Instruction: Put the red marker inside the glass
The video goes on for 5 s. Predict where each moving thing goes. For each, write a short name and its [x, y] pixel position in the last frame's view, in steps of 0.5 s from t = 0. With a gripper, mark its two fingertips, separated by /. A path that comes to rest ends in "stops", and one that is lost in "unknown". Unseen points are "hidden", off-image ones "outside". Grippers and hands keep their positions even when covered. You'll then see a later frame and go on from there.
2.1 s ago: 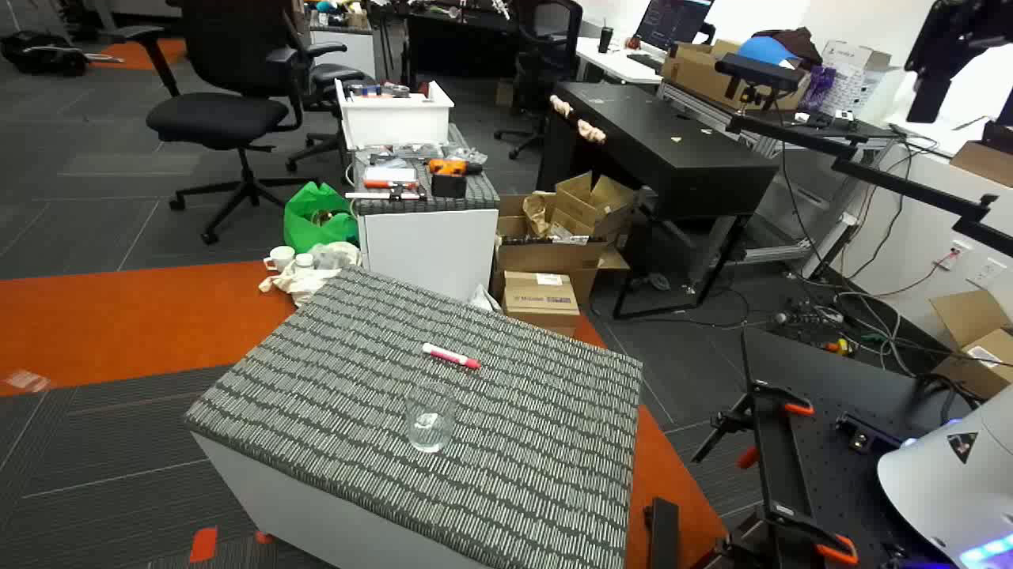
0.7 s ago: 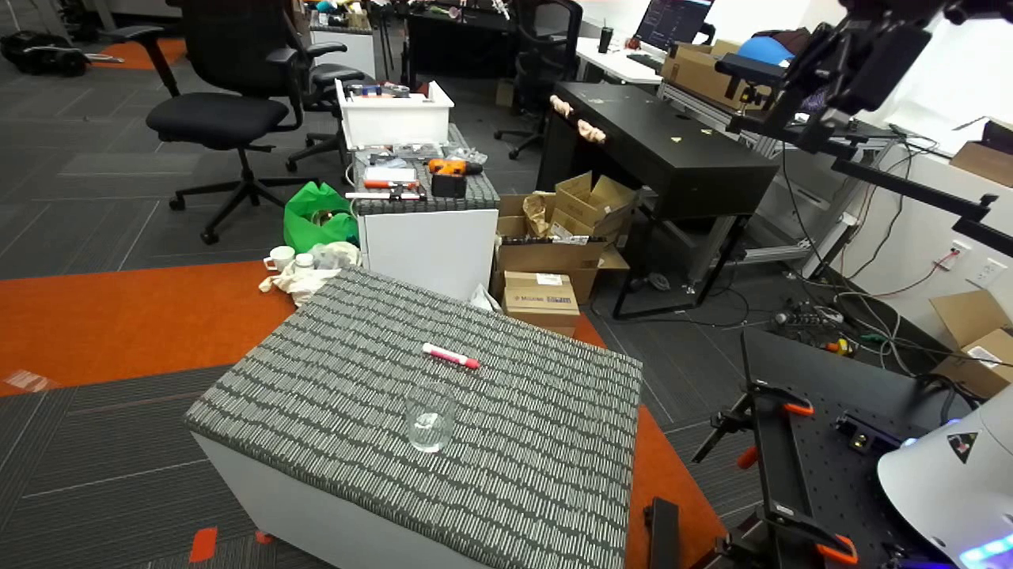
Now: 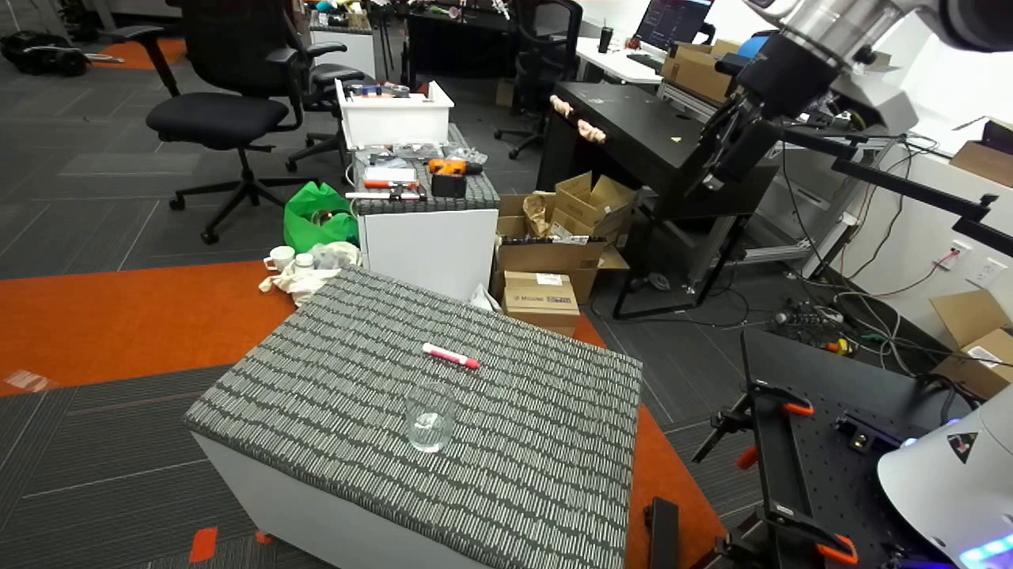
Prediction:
gripper: [683, 172]/[690, 199] [654, 215]/[654, 244] [633, 244]/[629, 273] [606, 259]/[599, 289] [572, 270]/[563, 301] [546, 277]/[536, 308] [547, 277]/[537, 307] [540, 290]/[528, 318] [510, 301]/[498, 331] [489, 316]/[478, 347] [474, 325]/[463, 356]

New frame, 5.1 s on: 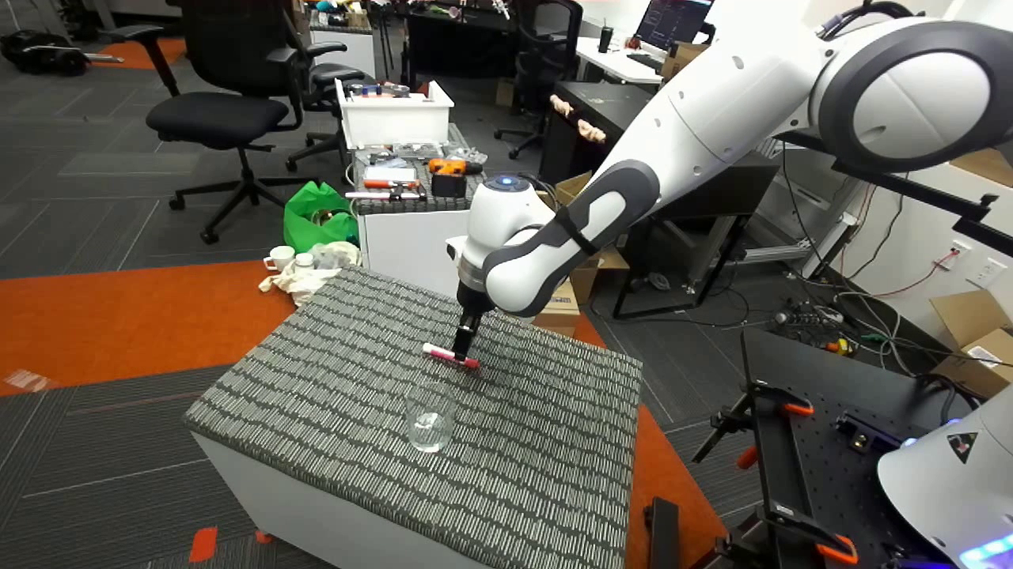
red and white marker: [451, 356] [451, 356] [451, 356] [451, 356] [451, 355] [450, 353] [449, 344] [449, 321] [459, 307] [480, 303] [510, 300]
gripper: [472, 325]/[461, 356] [462, 328]/[450, 358] [459, 331]/[447, 361] [459, 335]/[447, 364] [456, 343]/[448, 363] [451, 351]/[449, 357] [449, 345]/[446, 351] [447, 316]/[444, 322] [457, 302]/[454, 309] [477, 300]/[474, 307] [504, 298]/[503, 307]

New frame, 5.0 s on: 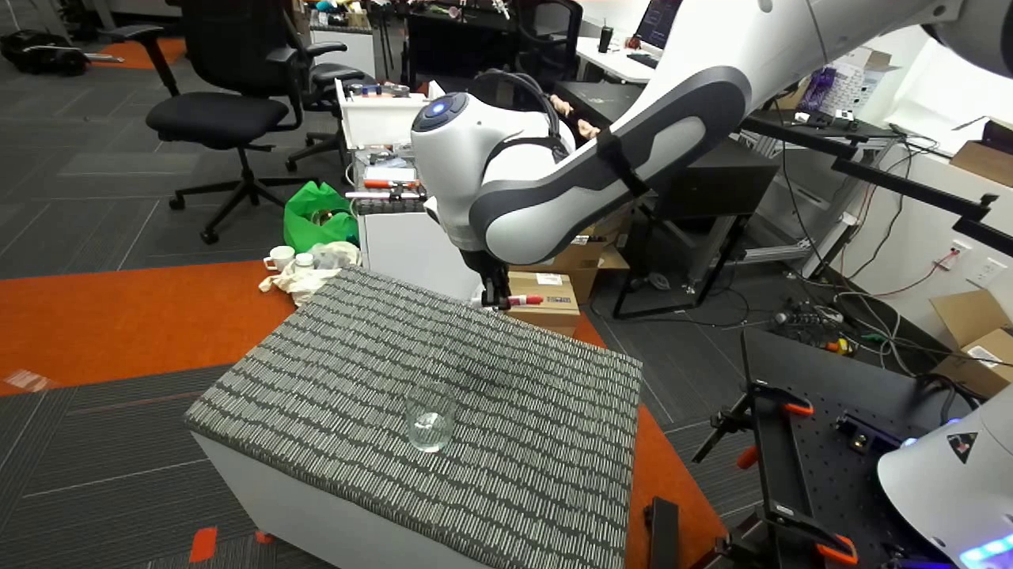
red and white marker: [510, 300] hidden hidden [494, 313] [484, 324] [474, 337] [467, 352] [459, 368] [453, 378] hidden hidden
gripper: [504, 298]/[503, 307] [503, 298]/[505, 308] [505, 301]/[509, 311] [492, 307]/[498, 316] [475, 329]/[483, 337] [466, 339]/[475, 347] [462, 353]/[471, 359] [454, 367]/[463, 373] [440, 368]/[463, 381] [422, 344]/[466, 372] [435, 286]/[469, 322]

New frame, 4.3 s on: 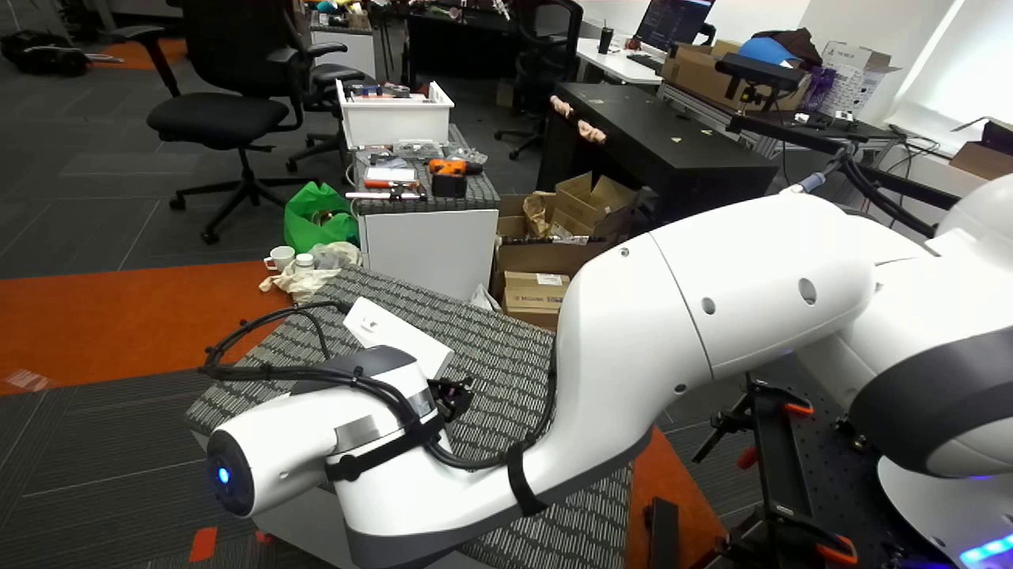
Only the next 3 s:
gripper: [426, 358]/[465, 382] [429, 304]/[467, 338] [448, 258]/[472, 299] [451, 233]/[457, 276] [437, 230]/[427, 268] stops

